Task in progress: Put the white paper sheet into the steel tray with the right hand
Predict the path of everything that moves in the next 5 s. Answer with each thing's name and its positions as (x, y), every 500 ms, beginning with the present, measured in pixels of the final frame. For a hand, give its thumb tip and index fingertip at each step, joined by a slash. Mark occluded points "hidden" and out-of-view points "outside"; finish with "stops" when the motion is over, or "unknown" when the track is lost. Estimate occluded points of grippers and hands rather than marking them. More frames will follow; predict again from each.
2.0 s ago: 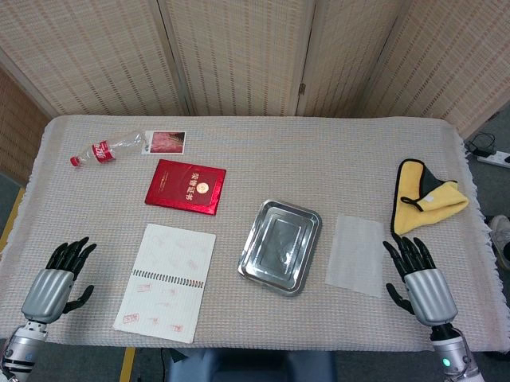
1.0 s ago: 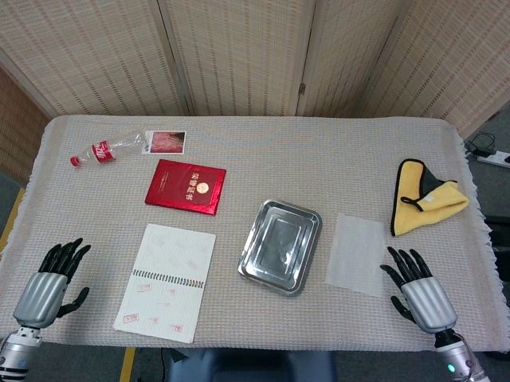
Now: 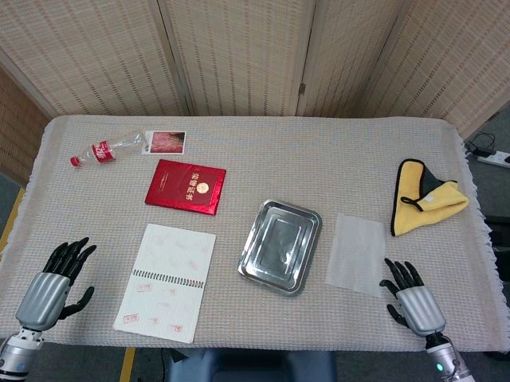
white paper sheet: (357, 254) (357, 254) (357, 254) (357, 254) (357, 254) (357, 253) (356, 250) (361, 232) (354, 214) (320, 208) (285, 229)
left robot hand: (92, 287)/(96, 246) (89, 287)/(92, 245) (87, 286)/(89, 244) (84, 286)/(86, 243) (80, 285)/(82, 242) (78, 283)/(78, 240) (79, 284)/(79, 241) (79, 285)/(80, 242) (79, 285)/(80, 242) (75, 283)/(75, 240) (74, 282)/(73, 239)
right robot hand: (389, 305)/(380, 284) (381, 301)/(373, 281) (380, 300)/(371, 279) (376, 296)/(370, 277) (374, 292)/(371, 279) (371, 288)/(368, 281) (372, 279)/(369, 276) (380, 244)/(377, 241) (377, 208)/(373, 204) (344, 203)/(341, 199) (307, 241)/(303, 238)

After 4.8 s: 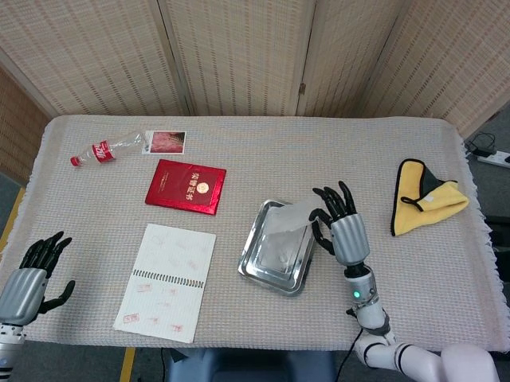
white paper sheet: (291, 216) (279, 243) (283, 246) (291, 249) (295, 251) (290, 250) (283, 247) stops
left robot hand: (73, 281)/(72, 238) (75, 282)/(75, 239) (74, 283)/(73, 240) (75, 284)/(73, 240) (75, 285)/(75, 242) (76, 286)/(75, 242) (76, 286)/(75, 242) (76, 286)/(76, 242) (77, 286)/(77, 243) stops
right robot hand: (314, 222)/(310, 219) (299, 262)/(296, 260) (305, 266)/(302, 263) (312, 270)/(309, 266) (314, 273)/(311, 269) (307, 275)/(303, 268) (298, 280)/(289, 261) (295, 284)/(281, 248) (298, 282)/(280, 244) (290, 285)/(271, 246) (296, 282)/(274, 246)

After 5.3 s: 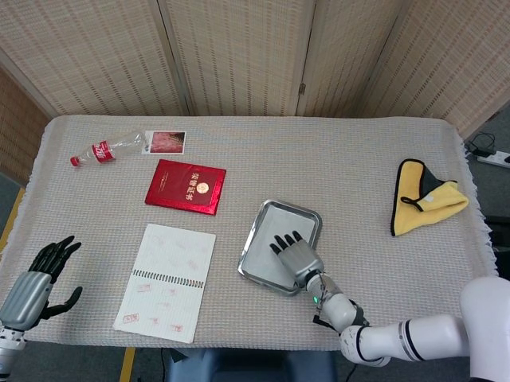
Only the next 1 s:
right robot hand: (292, 282)/(271, 244) (300, 276)/(277, 239) (308, 271)/(287, 227)

